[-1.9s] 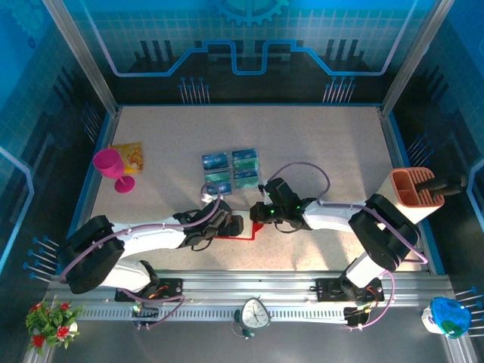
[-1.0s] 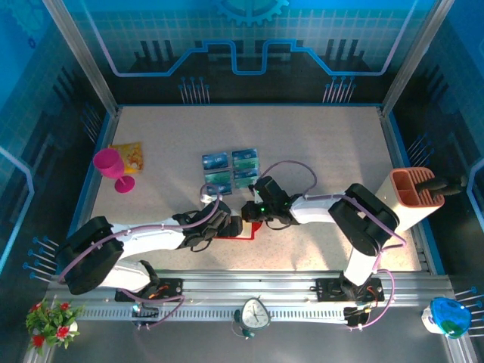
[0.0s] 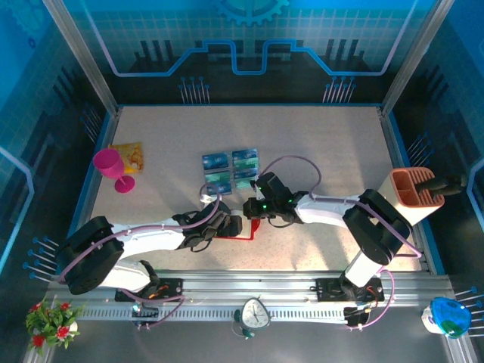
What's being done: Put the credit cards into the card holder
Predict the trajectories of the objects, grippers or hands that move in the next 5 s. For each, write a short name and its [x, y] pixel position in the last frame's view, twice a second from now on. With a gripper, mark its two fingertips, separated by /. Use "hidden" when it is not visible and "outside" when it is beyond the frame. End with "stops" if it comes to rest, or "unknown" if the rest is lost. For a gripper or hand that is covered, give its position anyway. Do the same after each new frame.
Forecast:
robot's left gripper: [211, 223]/[236, 223] [211, 223]/[236, 223] [211, 223]/[231, 223] [211, 223]/[230, 223] [211, 223]/[229, 223] [209, 224]/[227, 223] [202, 226]/[224, 225] [190, 217]/[215, 213] [182, 221]/[207, 215] [182, 224]/[206, 219] [169, 214]/[192, 202]
robot's right gripper: [245, 211]/[245, 211] [241, 216]/[242, 216] [238, 216]/[238, 216] [237, 211]/[246, 212] [235, 214]/[244, 215] [232, 213]/[240, 214] [228, 211]/[236, 212] [218, 207]/[225, 208] [208, 210]/[216, 212] [208, 213]/[216, 216] [209, 215]/[216, 217]

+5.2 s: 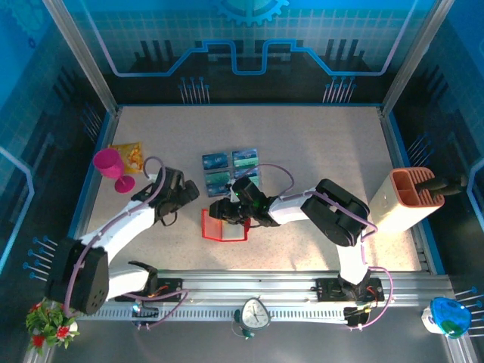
clear stand with cards: [231, 172] [238, 171] [244, 170] [249, 169] stops
blue credit card: [219, 188] [226, 187] [232, 186] [237, 185] stops
robot's left gripper: [168, 204]/[191, 191] [175, 195]/[197, 183] [186, 184]/[209, 175] [187, 180]/[210, 171] [179, 216]/[202, 205] [180, 235]/[204, 226] [184, 234]/[209, 228] [180, 234]/[206, 229] [182, 233]/[208, 227] stops
robot's right gripper: [209, 215]/[216, 217] [210, 215]/[217, 217] [210, 215]/[217, 217] [211, 214]/[217, 217] [212, 214]/[218, 217] [213, 215]/[219, 217] [214, 215]/[220, 217] [228, 200]/[236, 202] [252, 218]/[264, 217] [263, 217]/[264, 217] [259, 201]/[271, 199]

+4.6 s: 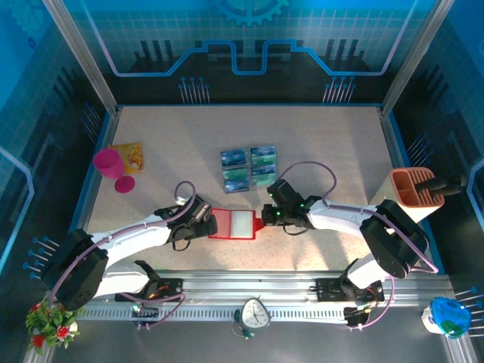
blue credit card: [237, 185] [237, 185] [237, 185] [237, 185] [235, 183] [232, 184] [231, 181] [235, 180] [240, 199] [240, 214] [236, 218]
robot's right gripper: [265, 217]/[266, 217] [256, 189]/[268, 186] [240, 177]/[250, 168] [234, 175]/[242, 164] [235, 171]/[238, 166] [234, 169]/[234, 169] [229, 165]/[229, 165] [236, 166]/[237, 165] [251, 209]/[251, 209] [245, 215]/[245, 215] [241, 217]/[241, 218]

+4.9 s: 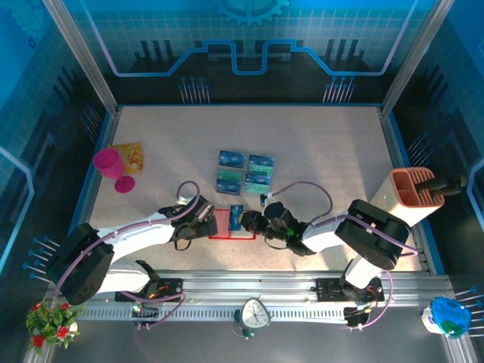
blue credit card: [236, 218] [237, 220] [237, 221] [234, 222] [234, 223] [234, 224] [230, 224] [227, 224] [227, 224] [223, 224] [221, 223]
robot's left gripper: [184, 231]/[210, 227] [184, 231]/[210, 227] [184, 231]/[210, 227] [184, 231]/[210, 227] [184, 231]/[210, 227] [183, 231]/[210, 227] [183, 231]/[209, 227] [183, 231]/[209, 227] [183, 231]/[209, 227] [184, 230]/[210, 226] [180, 223]/[206, 216]
robot's right gripper: [241, 218]/[241, 218] [243, 220]/[243, 220] [242, 221]/[243, 221] [240, 222]/[240, 222] [241, 222]/[241, 223] [241, 224]/[241, 224] [237, 224]/[237, 225] [231, 224]/[237, 226] [233, 218]/[234, 218] [228, 222]/[229, 222] [227, 223]/[227, 223]

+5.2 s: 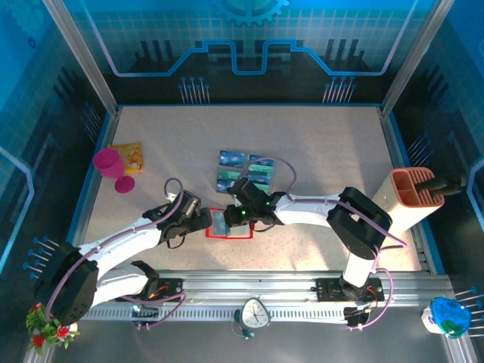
robot's right gripper: [227, 219]/[227, 219] [228, 224]/[228, 224] [224, 228]/[224, 228] [224, 224]/[225, 224] [228, 219]/[229, 219] [225, 219]/[225, 219] [224, 218]/[225, 218] [226, 217]/[226, 217] [224, 220]/[224, 220] [227, 216]/[228, 215] [247, 218]/[259, 214]

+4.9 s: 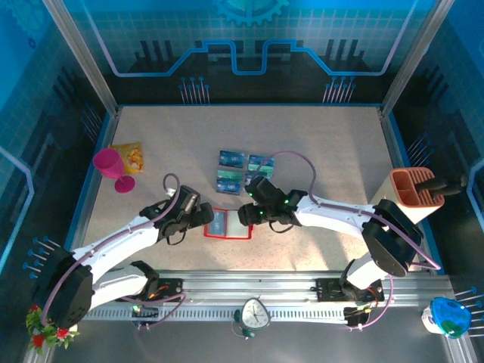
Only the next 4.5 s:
red card holder: [228, 224] [238, 223] [242, 223] stops
blue credit card: [216, 223] [225, 223] [230, 223] [231, 223] [231, 223] [231, 223] hidden hidden hidden hidden
robot's left gripper: [182, 221]/[207, 213] [193, 211]/[218, 205] [212, 215]/[238, 213] [218, 218]/[244, 216] [217, 223]/[242, 221] [218, 218]/[243, 216] [222, 217]/[247, 215] [221, 223]/[246, 221] [220, 224]/[245, 222] [220, 224]/[241, 223]
robot's right gripper: [243, 216]/[256, 212] [262, 217]/[262, 217] [270, 214]/[276, 213] [261, 213]/[262, 213] [257, 213]/[257, 213] [261, 203]/[261, 203] [254, 212]/[254, 212] [257, 213]/[258, 213] [253, 215]/[253, 215] [252, 215]/[252, 215]

